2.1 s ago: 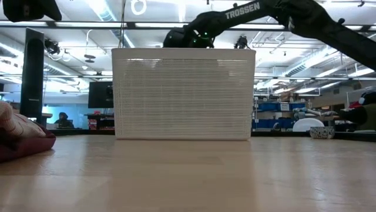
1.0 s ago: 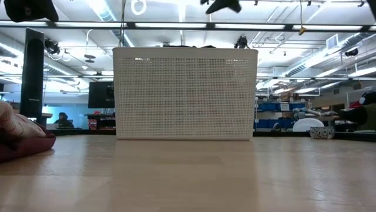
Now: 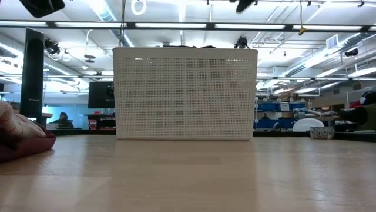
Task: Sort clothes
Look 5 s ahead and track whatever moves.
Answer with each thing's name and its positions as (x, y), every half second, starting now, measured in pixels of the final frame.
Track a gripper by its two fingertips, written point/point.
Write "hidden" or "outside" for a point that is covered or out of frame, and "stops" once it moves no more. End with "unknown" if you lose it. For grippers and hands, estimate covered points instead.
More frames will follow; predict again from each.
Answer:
beige sock: (13, 122) (13, 122) (13, 122) (13, 122) (14, 128) (28, 88) (73, 45) (135, 16) (157, 29) (163, 38) hidden
robot's left gripper: (49, 12)/outside (30, 35)/(8, 22) (29, 60)/(5, 47) outside outside (8, 78)/(7, 78) outside outside (155, 3)/(155, 3) (156, 16)/(159, 15) (152, 20)/(155, 18)
robot's right gripper: outside/(237, 8) (255, 50)/(261, 60) (304, 52)/(306, 60) (367, 64)/(368, 72) (366, 57)/(367, 66) (363, 55)/(364, 64) (341, 52)/(343, 61) (345, 50)/(346, 59) (344, 50)/(345, 59) (343, 49)/(344, 58) (293, 35)/(294, 45)

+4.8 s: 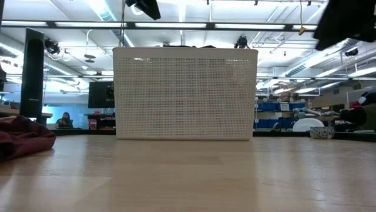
robot's left gripper: (155, 18)/(158, 16) (152, 17)/(154, 13) (141, 1)/outside outside outside outside outside outside outside (47, 44)/(36, 33) (27, 73)/(15, 65)
robot's right gripper: (316, 34)/(318, 46) (264, 48)/(261, 59) (281, 64)/(276, 74) (271, 79)/(270, 84) (281, 80)/(280, 85) (290, 74)/(290, 79) (286, 69)/(286, 73) (285, 70)/(285, 73) (284, 67)/(285, 70) stops

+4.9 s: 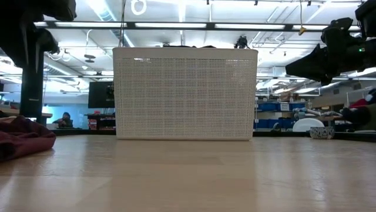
maroon garment: (19, 139) (19, 139) (19, 139) (19, 139) (23, 128) (26, 118) (114, 74) (165, 26) (194, 20) (195, 40) (192, 52)
robot's left gripper: (33, 73)/(23, 66) (6, 77)/(0, 71) (29, 73)/(26, 65) (49, 100)/(43, 98) (22, 148)/(14, 148) (53, 85)/(53, 85) outside outside outside (187, 51)/(187, 51) (198, 90)/(198, 90)

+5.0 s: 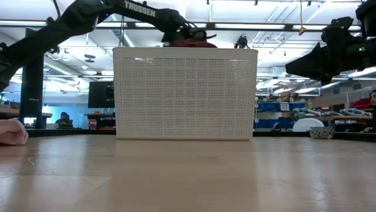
robot's left gripper: (198, 90)/(198, 90) (194, 77)/(196, 75) (182, 35)/(184, 32) (150, 5)/(152, 2) (95, 9)/(98, 4) (41, 42)/(45, 38) (1, 63)/(7, 59) outside outside outside outside

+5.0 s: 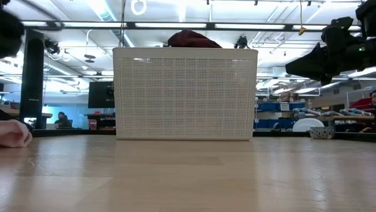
grey sock with tag: hidden (11, 59) (73, 23) (117, 9) hidden hidden hidden hidden hidden hidden hidden
robot's left gripper: outside outside outside outside (153, 8)/(153, 8) (164, 56)/(164, 56) (159, 85)/(160, 84) (162, 76)/(165, 72) (161, 36)/(164, 31) (116, 8)/(120, 2) (55, 47)/(61, 41)

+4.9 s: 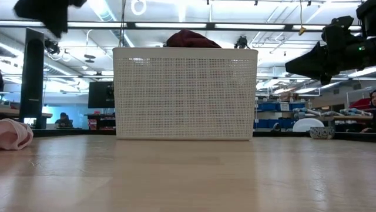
white perforated basket: (185, 94) (185, 94) (185, 94) (185, 94) (185, 94) (185, 94) (185, 94) (185, 94) (185, 94) (185, 94) (195, 94)
maroon garment: (192, 45) (192, 45) (192, 45) (192, 45) (192, 45) (192, 45) (192, 45) (192, 45) (192, 45) (194, 51) (204, 51)
pink garment: (13, 134) (12, 135) (11, 135) (11, 136) (22, 97) (48, 59) (137, 25) (161, 15) hidden hidden hidden
robot's left gripper: (61, 37)/(66, 31) (21, 82)/(27, 76) outside outside (13, 101)/(13, 101) (61, 9)/(61, 9) outside outside (172, 38)/(172, 38) (190, 95)/(190, 95) (200, 90)/(201, 90)

